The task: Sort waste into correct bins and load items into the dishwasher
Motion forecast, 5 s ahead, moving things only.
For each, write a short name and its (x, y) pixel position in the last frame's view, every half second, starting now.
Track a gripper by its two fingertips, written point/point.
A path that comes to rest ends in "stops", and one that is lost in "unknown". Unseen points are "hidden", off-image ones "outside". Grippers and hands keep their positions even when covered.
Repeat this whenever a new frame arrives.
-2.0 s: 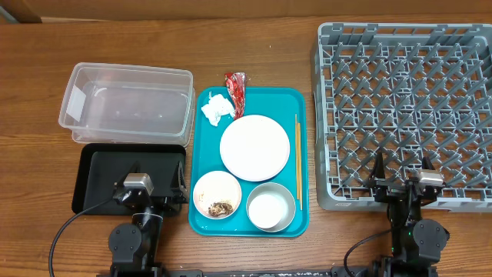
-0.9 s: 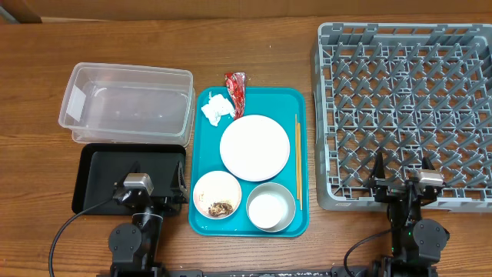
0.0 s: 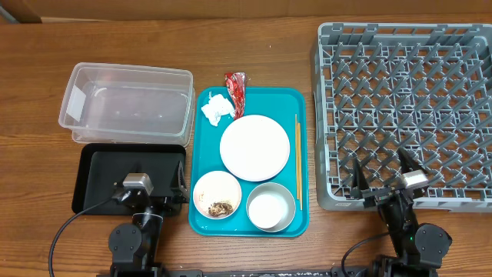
white cup: (266, 211) (266, 211) (266, 211) (266, 211) (266, 211) (266, 211) (265, 204) (262, 168) (262, 126) (274, 132) (304, 130)
robot's left gripper: (140, 163)/(179, 162) (145, 152)/(180, 159) (145, 136)/(185, 134) (198, 155)/(237, 157) (248, 177)/(272, 187) (248, 192)/(264, 199) (255, 197)/(255, 197) (245, 157)/(245, 157) (246, 126)/(246, 126) (253, 131)/(253, 131) (253, 132)/(257, 133)
robot's right gripper: (354, 160)/(397, 149) (358, 161)/(400, 147) (354, 129)/(388, 126) (348, 133)/(377, 135) (352, 137)/(383, 143) (355, 136)/(388, 144) (355, 134)/(386, 144) (354, 136)/(378, 142) (309, 155)/(322, 133) (273, 155)/(282, 126) (272, 146)/(280, 128)

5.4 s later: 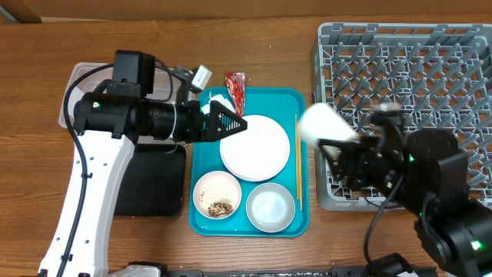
white cup: (327, 129) hidden (366, 179) stops
grey bowl: (271, 207) (271, 207) (271, 207) (271, 207) (271, 207) (271, 207) (271, 207) (289, 187) (335, 137) (381, 87) (405, 73)
robot's left gripper: (224, 129)/(246, 125) (216, 132)/(241, 127) (213, 138)/(239, 132) (211, 137)/(238, 132) (217, 171)/(251, 178) (152, 142)/(199, 131) (110, 148)/(161, 131) (116, 142)/(166, 124) (125, 135)/(174, 118) (130, 147)/(178, 131) (105, 156)/(157, 140)
robot's right gripper: (322, 144)/(346, 141) (369, 166)/(396, 177) (359, 172)/(392, 185) (347, 135)/(390, 149) (340, 119)/(383, 128) (291, 178)/(325, 174) (287, 200)/(305, 194) (293, 201)/(297, 199) (304, 150)/(304, 150) (393, 112)/(393, 112) (438, 97)/(438, 97)

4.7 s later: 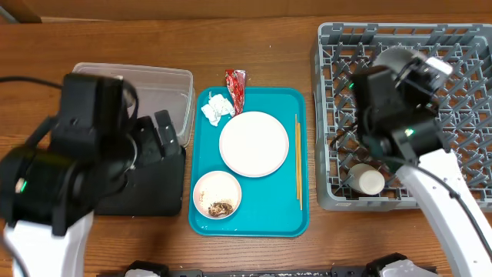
grey bowl: (399, 67) (409, 77) (416, 84) (415, 84) (415, 83) (396, 85) (383, 94) (370, 104) stops
pale pink plate: (254, 144) (254, 144) (254, 144) (254, 144) (254, 144) (254, 144) (254, 144) (254, 144) (254, 144) (254, 144) (259, 126)
robot's left gripper: (124, 147)/(173, 131) (94, 168)/(148, 154) stops
robot's right gripper: (422, 96)/(422, 96) (434, 100)/(435, 100) (423, 103)/(423, 103) (427, 97)/(427, 97) (428, 97)/(428, 97) (399, 99)/(400, 99) (363, 90)/(391, 91) (292, 119)/(314, 121) (273, 163)/(287, 167) (270, 164)/(282, 171) (274, 165)/(280, 170)

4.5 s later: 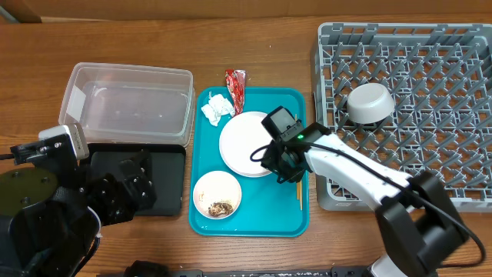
pale pink plate: (254, 144) (259, 126) (265, 109) (271, 92) (404, 48) (409, 74) (413, 99) (415, 115) stops
robot's right gripper: (270, 164)/(282, 171) (274, 165)/(280, 170) (285, 166)/(285, 166) (313, 108)/(313, 108) (438, 88)/(438, 89) (464, 97)/(464, 97) (445, 99)/(446, 99) (405, 94)/(426, 96) (312, 116)/(337, 114) (286, 162)/(300, 160) (286, 164)/(298, 162)

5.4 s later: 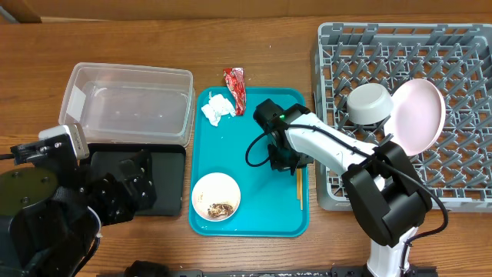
wooden chopstick: (297, 157) (297, 157) (301, 158) (294, 158) (287, 158) (280, 158) (295, 123) (310, 89) (335, 118) stops
robot's right gripper: (291, 165)/(298, 164) (288, 160)/(298, 158) (293, 162)/(302, 160) (291, 158)/(301, 156) (283, 166)/(292, 164) (278, 166)/(285, 164) (284, 167)/(285, 167) (320, 105)/(320, 105) (335, 116)/(350, 116) (292, 133)/(307, 130) (290, 156)/(303, 154)

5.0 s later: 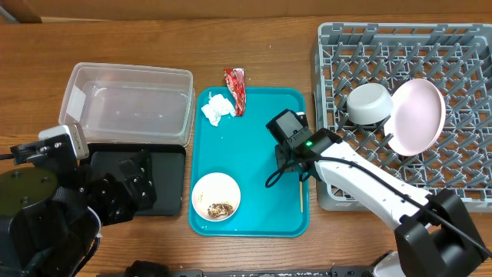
wooden chopstick: (300, 168) (297, 168) (293, 172) (301, 104) (321, 123) (337, 138) stops
robot's right gripper: (290, 156)/(303, 154) (293, 165)/(303, 163) (295, 168)/(296, 168) (307, 100)/(308, 100) (339, 96)/(352, 95) (314, 91)/(359, 84) (315, 125)/(362, 112) (378, 103)/(434, 103) (386, 141)/(435, 147) (373, 150)/(417, 153) (368, 154)/(410, 157)

